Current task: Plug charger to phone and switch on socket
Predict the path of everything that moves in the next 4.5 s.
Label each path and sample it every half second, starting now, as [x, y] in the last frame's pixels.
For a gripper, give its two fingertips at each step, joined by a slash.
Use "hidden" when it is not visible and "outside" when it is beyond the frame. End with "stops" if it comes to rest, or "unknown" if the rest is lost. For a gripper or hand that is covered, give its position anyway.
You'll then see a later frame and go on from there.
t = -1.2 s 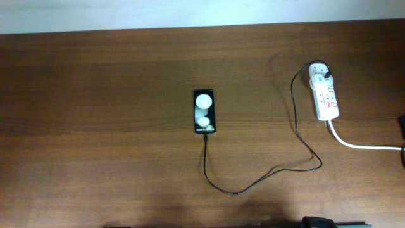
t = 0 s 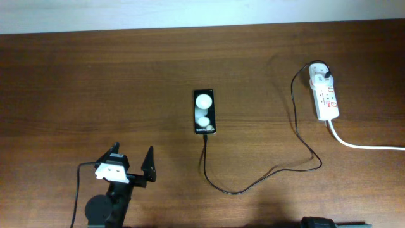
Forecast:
robot's right gripper: outside outside outside outside [331, 147]/[382, 139] [296, 130]/[331, 127] [287, 137]/[320, 135] stops

